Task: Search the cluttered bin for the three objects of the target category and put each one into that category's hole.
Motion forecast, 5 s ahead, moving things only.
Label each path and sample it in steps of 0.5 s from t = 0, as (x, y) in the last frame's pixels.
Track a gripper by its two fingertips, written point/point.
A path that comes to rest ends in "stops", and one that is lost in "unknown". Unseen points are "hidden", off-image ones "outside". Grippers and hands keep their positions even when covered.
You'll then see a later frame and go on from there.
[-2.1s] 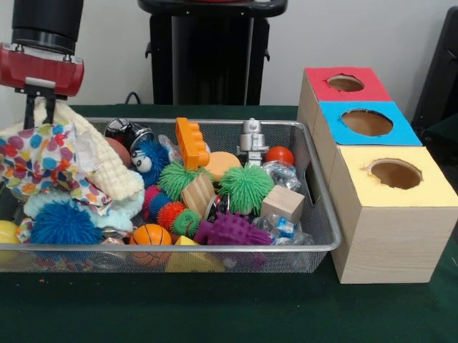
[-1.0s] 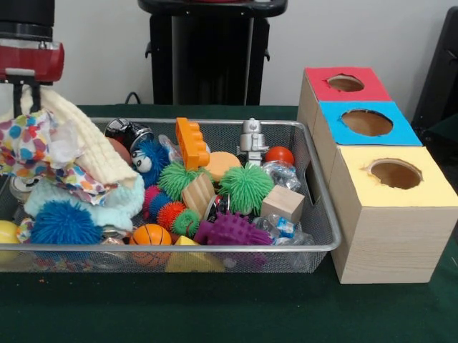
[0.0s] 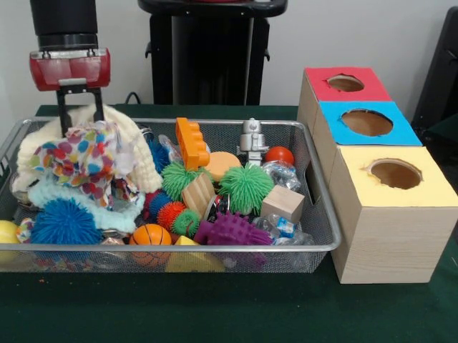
cream knitted cloth: (89, 151) (87, 156) (85, 157) stops
gripper: (89, 137)/(73, 139) (98, 136)/(68, 139) (101, 126)/(72, 130) (143, 114)/(114, 122) (190, 109)/(164, 118) (254, 122)/(232, 131) (257, 135)/(236, 142) (231, 145)/(209, 149) (212, 158)/(188, 160) (206, 160)/(181, 163) (276, 144)/(255, 151)

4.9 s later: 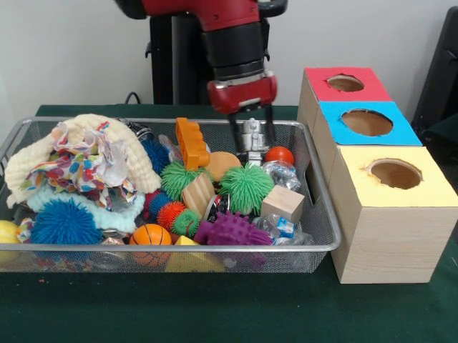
silver toy robot: (253, 143) (253, 143) (245, 144) stops
gripper: (262, 146)/(240, 153) (302, 135)/(283, 140) (257, 129)/(237, 128) (216, 124)/(194, 119) (211, 132)/(187, 125) (216, 142)/(191, 136) (219, 145)/(194, 139) stops

